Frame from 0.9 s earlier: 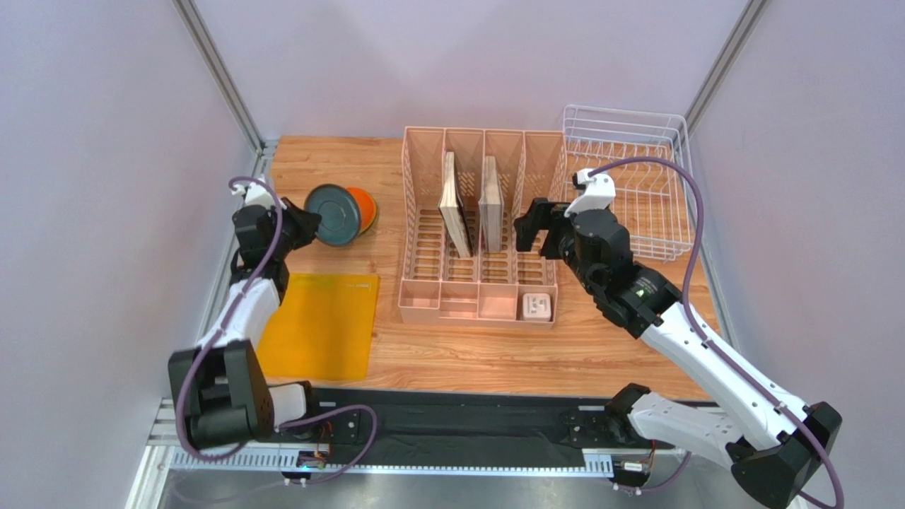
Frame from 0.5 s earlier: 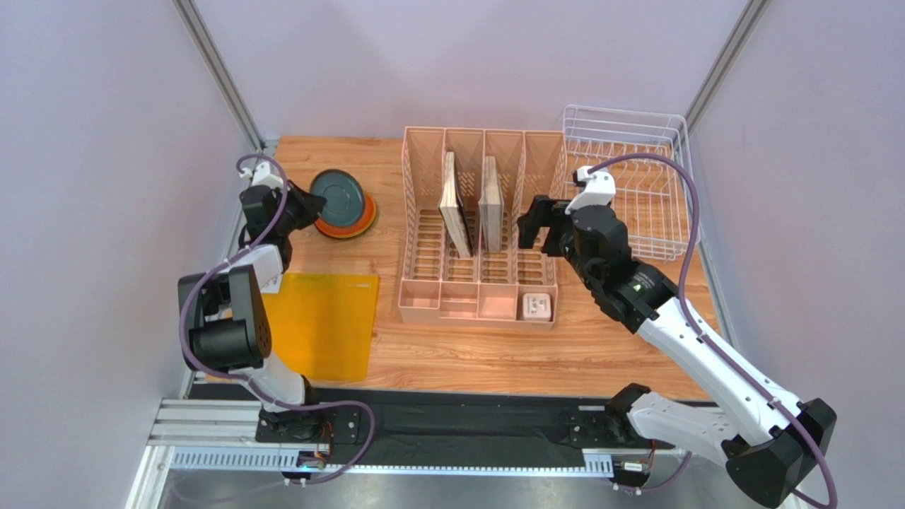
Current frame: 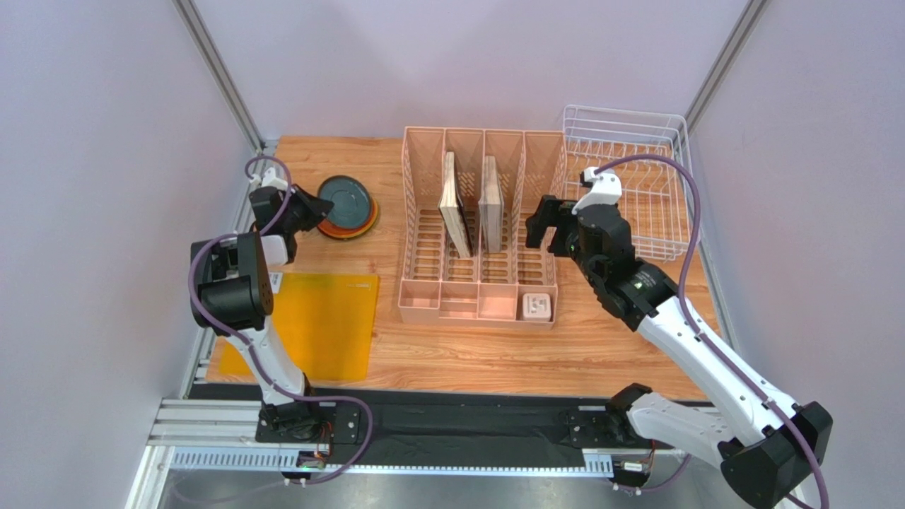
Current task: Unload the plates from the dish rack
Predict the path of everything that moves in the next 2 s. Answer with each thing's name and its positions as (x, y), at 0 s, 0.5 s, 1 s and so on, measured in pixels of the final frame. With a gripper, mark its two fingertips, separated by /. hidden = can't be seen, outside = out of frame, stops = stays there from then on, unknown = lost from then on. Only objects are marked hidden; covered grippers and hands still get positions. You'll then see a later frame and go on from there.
robot's left gripper: (330, 203)/(331, 203) (328, 204)/(335, 199) (321, 216)/(339, 203) (293, 200)/(319, 187) (292, 187)/(327, 185)
robot's right gripper: (528, 221)/(569, 224) (528, 221)/(569, 224) (535, 218)/(577, 223) (551, 206)/(598, 212) (592, 181)/(641, 196)

